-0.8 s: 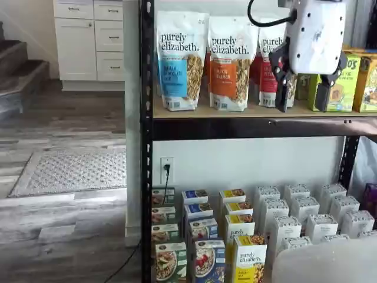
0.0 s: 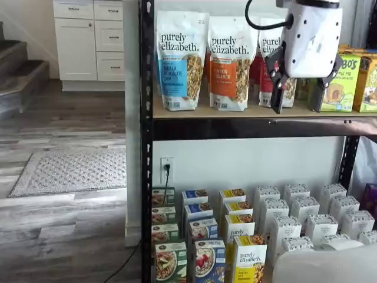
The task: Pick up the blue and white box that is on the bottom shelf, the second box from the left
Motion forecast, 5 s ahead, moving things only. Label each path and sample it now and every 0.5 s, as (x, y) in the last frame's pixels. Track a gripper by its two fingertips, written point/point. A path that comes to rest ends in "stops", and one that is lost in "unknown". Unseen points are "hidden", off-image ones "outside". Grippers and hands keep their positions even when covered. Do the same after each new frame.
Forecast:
robot gripper: (277, 113)/(316, 111) (266, 128)/(304, 128) (256, 146)/(292, 146) (247, 167)/(281, 166) (240, 187)/(273, 185) (234, 199)/(266, 197) (230, 210)/(262, 208) (225, 222)/(256, 220) (218, 230)/(248, 228) (211, 235)/(241, 233) (208, 238)/(237, 236)

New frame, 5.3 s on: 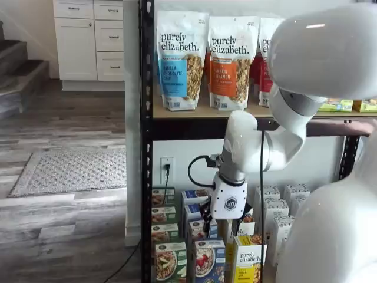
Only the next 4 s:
robot gripper: (207, 238)/(235, 236) (208, 242)/(235, 240) (208, 244)/(235, 243) (206, 248)/(233, 246) (203, 252)/(229, 250) (202, 256)/(228, 253) stops

